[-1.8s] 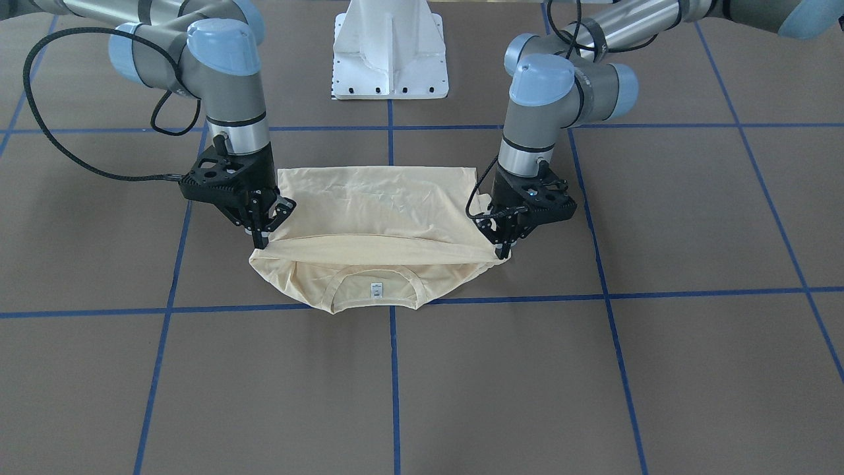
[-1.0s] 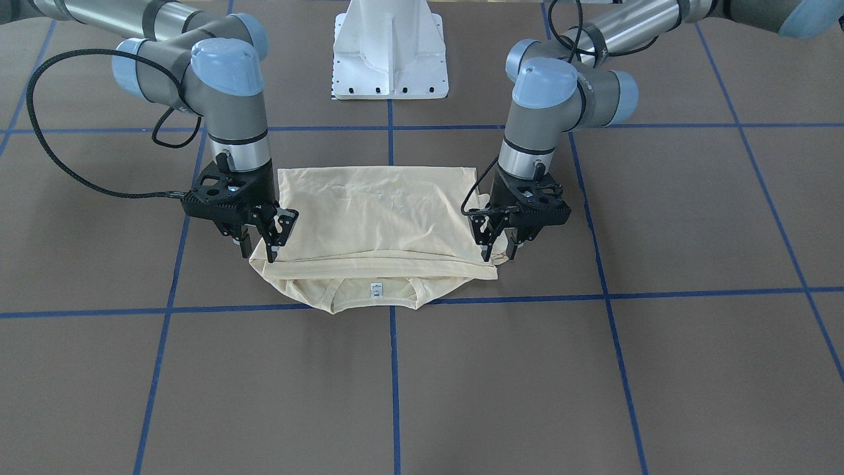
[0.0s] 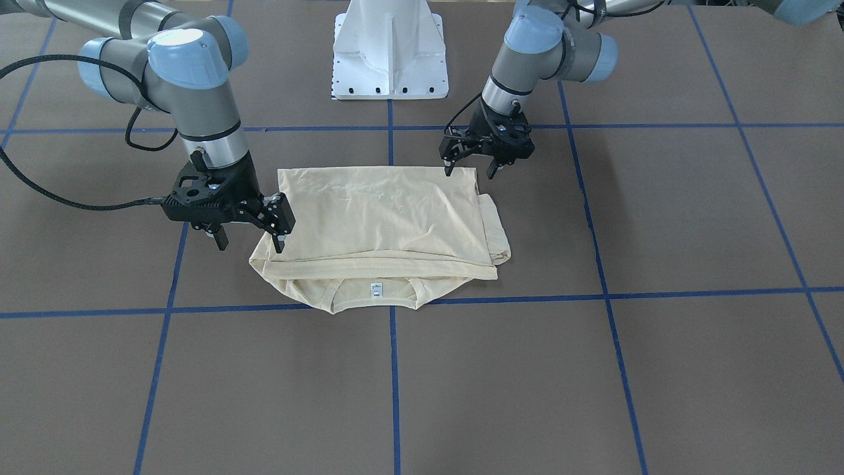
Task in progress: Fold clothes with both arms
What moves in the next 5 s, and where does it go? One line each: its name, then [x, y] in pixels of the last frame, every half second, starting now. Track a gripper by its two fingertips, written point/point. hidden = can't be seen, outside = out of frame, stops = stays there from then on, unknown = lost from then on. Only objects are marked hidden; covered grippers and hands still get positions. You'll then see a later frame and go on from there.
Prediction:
cream T-shirt: [378, 235] [378, 235] [378, 235] [386, 238] [401, 245] [427, 259] [466, 284] [472, 299] [476, 309] stops
robot's left gripper: [486, 182]/[447, 179] [476, 176]/[443, 174] [473, 178]/[446, 176] [463, 180]/[459, 180] [477, 194]/[477, 194] [546, 263]/[546, 263] [558, 360]/[557, 360] [585, 397]/[571, 396] [654, 381]/[597, 370] stops
robot's right gripper: [279, 250]/[228, 248] [279, 251]/[227, 248] [279, 250]/[228, 248] [280, 250]/[228, 248] [280, 250]/[228, 248] [280, 250]/[229, 248] [280, 250]/[229, 248] [293, 251]/[242, 249] [362, 257]/[314, 250] [409, 252]/[369, 243] [405, 250]/[378, 245]

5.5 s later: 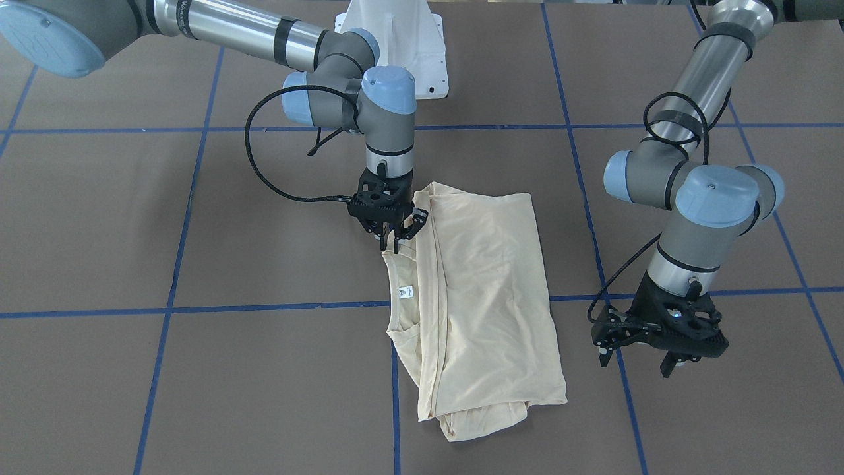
cream T-shirt: [476, 309] [467, 304] [448, 291] [421, 273] [413, 268] stops
robot's left gripper: [659, 376]/[601, 366] [658, 375]/[601, 365] [658, 375]/[601, 365] [659, 372]/[602, 361] [658, 370]/[601, 359] [656, 369]/[599, 358] [656, 369]/[599, 358] [656, 369]/[599, 358] [656, 369]/[599, 358] [656, 369]/[599, 358] [648, 363]/[591, 351]
robot's right gripper: [398, 251]/[383, 249] [387, 248]/[387, 248] [340, 214]/[340, 214] [341, 198]/[332, 198] [377, 212]/[333, 209] [394, 238]/[349, 231] [386, 245]/[342, 238] [381, 245]/[337, 239] [350, 243]/[306, 238] [303, 234]/[256, 230] [337, 215]/[288, 213]

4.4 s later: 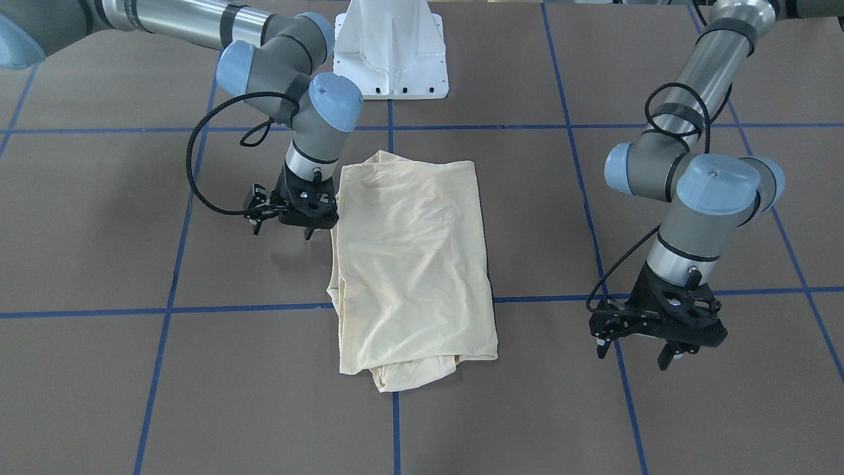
robot's left gripper: [656, 369]/[599, 358] [653, 367]/[595, 355] [591, 300]/[542, 288] [506, 218]/[466, 209] [479, 193]/[444, 188] [478, 191]/[448, 188] [478, 182]/[447, 180] [474, 178]/[446, 176] [470, 178]/[448, 178] [462, 179]/[455, 179] [457, 177]/[456, 177]
robot's right gripper: [305, 236]/[259, 232] [331, 219]/[282, 216] [342, 197]/[294, 198] [341, 195]/[293, 196] [341, 196]/[293, 197] [341, 196]/[293, 197] [341, 196]/[292, 197] [341, 196]/[292, 197] [341, 196]/[292, 197] [341, 196]/[292, 197] [348, 192]/[301, 192]

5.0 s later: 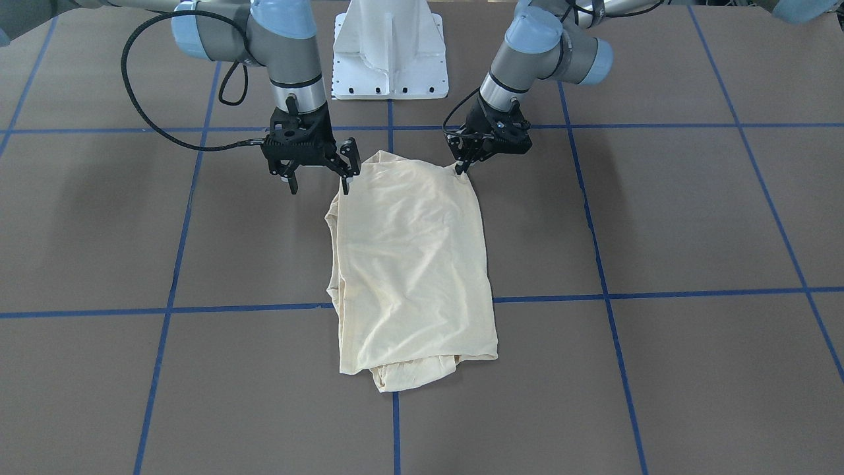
robot's right gripper: [346, 193]/[299, 192] [360, 196]/[321, 194] [352, 202]/[328, 200] [351, 205]/[328, 203] [347, 205]/[334, 204] [347, 203]/[337, 203] [347, 202]/[336, 202] [347, 203]/[337, 202] [343, 202]/[342, 202] [344, 196]/[344, 196] [346, 195]/[339, 194]

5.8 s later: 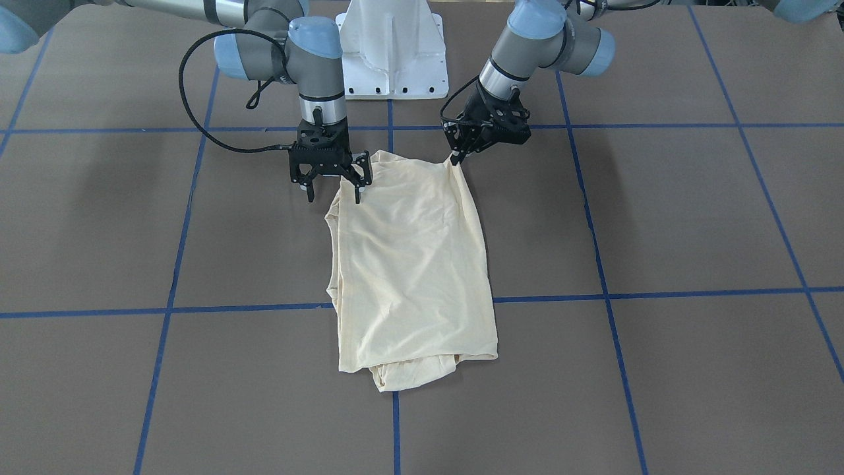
cream T-shirt: [411, 268] [411, 268] [411, 268] [411, 266] [410, 261] [409, 255] [406, 239] [402, 220] [401, 217] [405, 246] [406, 249]
robot's left gripper: [452, 168]/[451, 168] [452, 168]/[452, 168] [452, 168]/[451, 168] [452, 167]/[451, 167] [451, 166]/[450, 166] [451, 147]/[450, 147] [453, 90]/[453, 90] [450, 114]/[450, 114] [471, 196]/[470, 196] [489, 244]/[488, 244] [496, 260]/[482, 260]
robot's right gripper: [356, 204]/[314, 203] [351, 208]/[329, 207] [346, 208]/[332, 208] [344, 208]/[335, 208] [341, 206]/[341, 206] [341, 175]/[341, 175] [332, 125]/[332, 125] [335, 146]/[334, 146] [329, 199]/[329, 199] [329, 251]/[328, 251] [343, 277]/[331, 276]

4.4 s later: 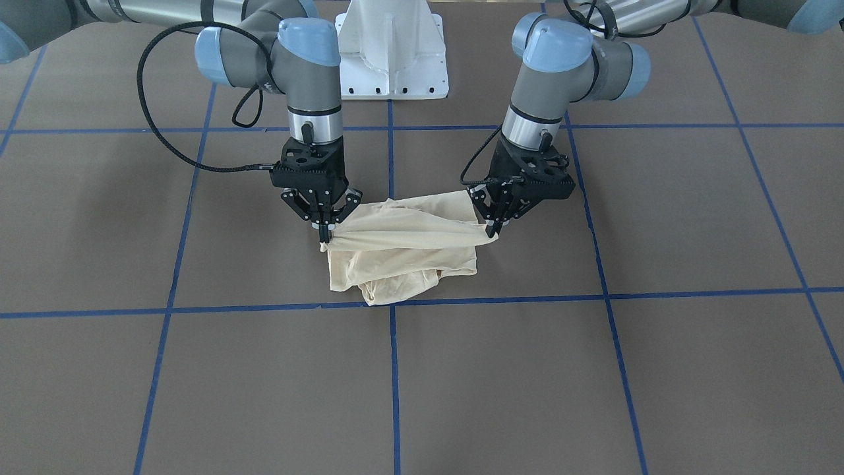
robot's left gripper: [488, 238]/[487, 238] [492, 259]/[486, 259] [517, 260]/[476, 256] [538, 259]/[489, 252] [539, 259]/[490, 251] [540, 259]/[491, 252] [541, 259]/[491, 252] [540, 259]/[491, 251] [560, 244]/[510, 232] [694, 215]/[631, 199] outside/[820, 170]
robot's right gripper: [327, 243]/[327, 243] [338, 275]/[331, 274] [374, 264]/[335, 263] [409, 228]/[361, 228] [410, 221]/[380, 221] [394, 232]/[392, 232] [372, 269]/[372, 269] [381, 322]/[355, 322] [379, 323]/[323, 326] [220, 308]/[156, 317] outside

